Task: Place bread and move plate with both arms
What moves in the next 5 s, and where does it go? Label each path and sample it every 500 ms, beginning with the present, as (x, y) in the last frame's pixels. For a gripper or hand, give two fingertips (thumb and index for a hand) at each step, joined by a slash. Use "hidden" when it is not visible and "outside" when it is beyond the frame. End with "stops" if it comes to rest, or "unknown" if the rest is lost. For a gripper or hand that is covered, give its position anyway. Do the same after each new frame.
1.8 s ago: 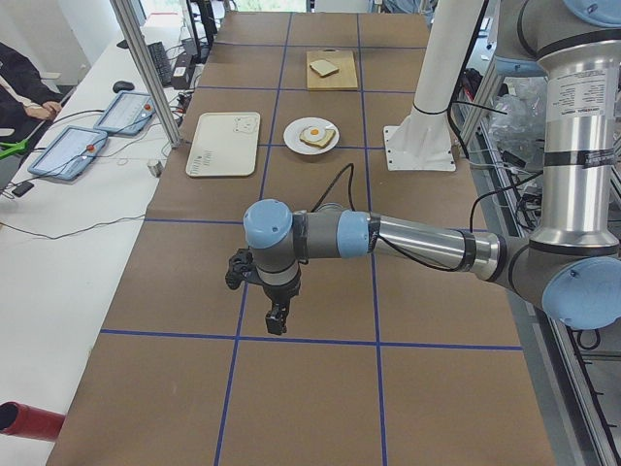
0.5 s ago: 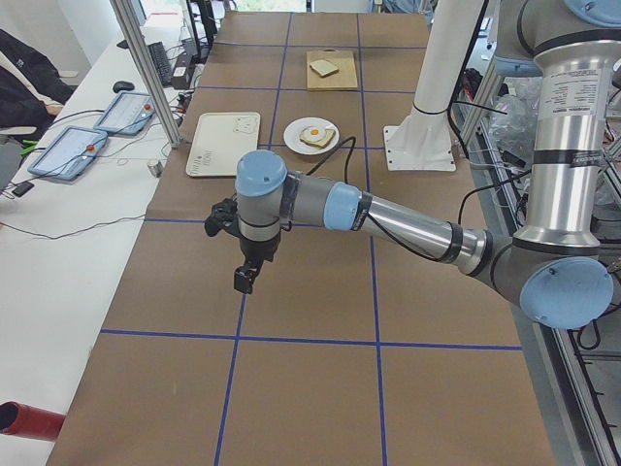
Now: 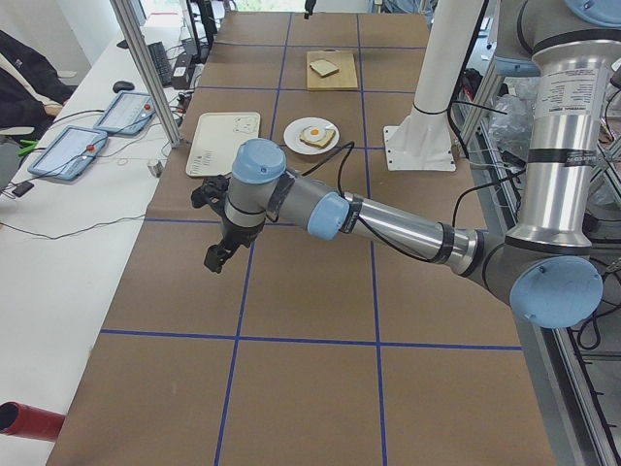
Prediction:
plain bread slice: (324, 68) (324, 68) (324, 68) (324, 68) (324, 68) (324, 68) (324, 68) (324, 68) (324, 68) (319, 67) (312, 76)
robot's right gripper: (308, 22)/(312, 18) (314, 43)/(320, 39) (317, 59)/(325, 55) (324, 64)/(330, 61) (327, 66)/(332, 63) (328, 68)/(332, 65) (328, 68)/(331, 66) (330, 67)/(330, 67) (329, 62)/(329, 62) (322, 58)/(322, 58) (309, 64)/(309, 64)

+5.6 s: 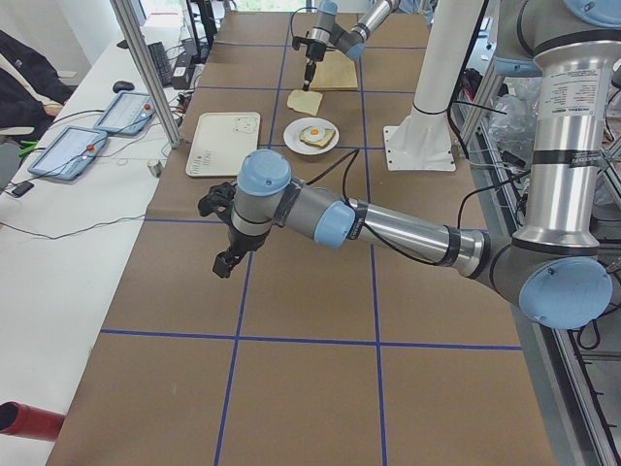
plain bread slice: (305, 102) (311, 115) (317, 128) stops
robot's left gripper: (225, 274)/(251, 250) (227, 278)/(253, 254) (229, 280)/(254, 255) (229, 280)/(255, 255) (229, 278)/(254, 253) (235, 257)/(255, 230) (260, 218)/(271, 190) (284, 189)/(289, 162) (305, 167)/(306, 142) (311, 164)/(311, 142) (313, 158)/(313, 146)
robot's right gripper: (306, 93)/(306, 93) (316, 116)/(316, 116) (320, 123)/(320, 123) (318, 122)/(318, 123) (303, 110)/(305, 111) (280, 88)/(283, 82) (274, 57)/(275, 47) (292, 29)/(291, 20) (313, 18)/(313, 10) stops

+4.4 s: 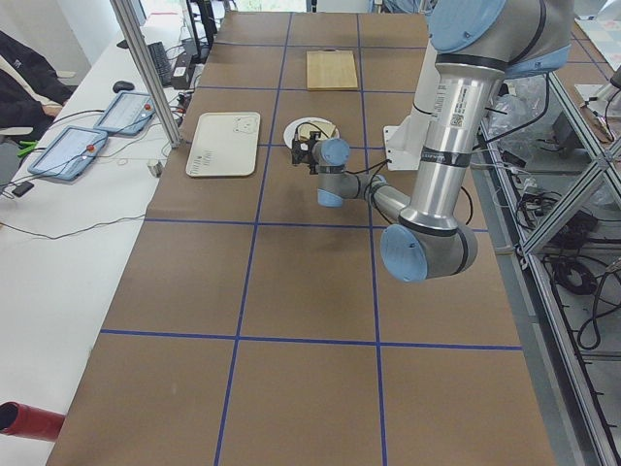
plain bread slice: (317, 132) (317, 132) (317, 132) (317, 132) (317, 132) (318, 130) (319, 125) (301, 115) (271, 110) (234, 119) (230, 126)
white round plate: (311, 136) (311, 136) (311, 136) (311, 136) (311, 136) (312, 134) (312, 130) (294, 122) (265, 119) (229, 128) (225, 134)
toast with fried egg: (317, 136) (317, 136) (317, 136) (317, 136) (317, 136) (318, 134) (319, 130) (301, 121) (271, 118) (234, 127) (230, 133)
robot's left gripper: (309, 165)/(310, 142) (313, 159)/(312, 145) (313, 158)/(313, 146) (317, 156)/(316, 146) (319, 154)/(319, 146) (319, 149)/(319, 148) (320, 143)/(320, 142) (313, 132)/(312, 131) (279, 126)/(278, 124) (248, 134)/(247, 133) (239, 142)/(239, 141)

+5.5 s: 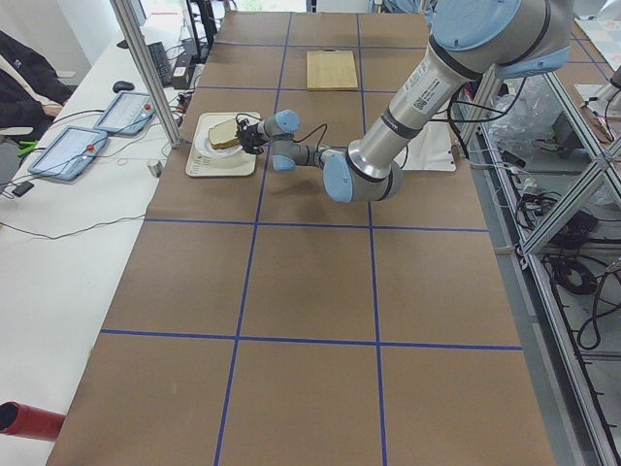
hand on the left: (59, 108)/(62, 112) (59, 108)/(62, 112) (59, 108)/(62, 112) (57, 109)/(59, 114) (55, 111)/(57, 116) (51, 112)/(53, 117) (47, 114)/(50, 119) stops
robot's left gripper: (241, 146)/(237, 138) (252, 150)/(243, 129) (263, 146)/(259, 124) (253, 175)/(259, 154) (234, 233)/(250, 212) (243, 288)/(260, 261) (271, 317)/(282, 283) (279, 318)/(288, 283) (280, 318)/(288, 282) (286, 321)/(293, 286) (290, 325)/(297, 289)

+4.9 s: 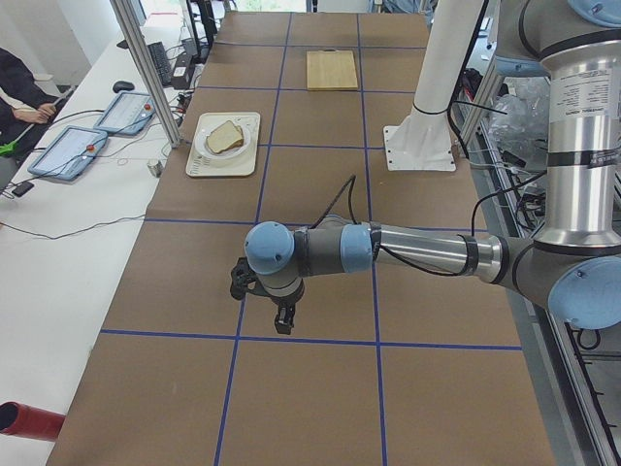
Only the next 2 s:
hand on the left: (45, 115)/(48, 119) (42, 112)/(46, 117) outside outside (8, 99)/(10, 104)
hand on the right: (50, 106)/(54, 111) (48, 100)/(52, 105) (24, 62)/(28, 67) (9, 62)/(14, 66) (6, 89)/(11, 92)

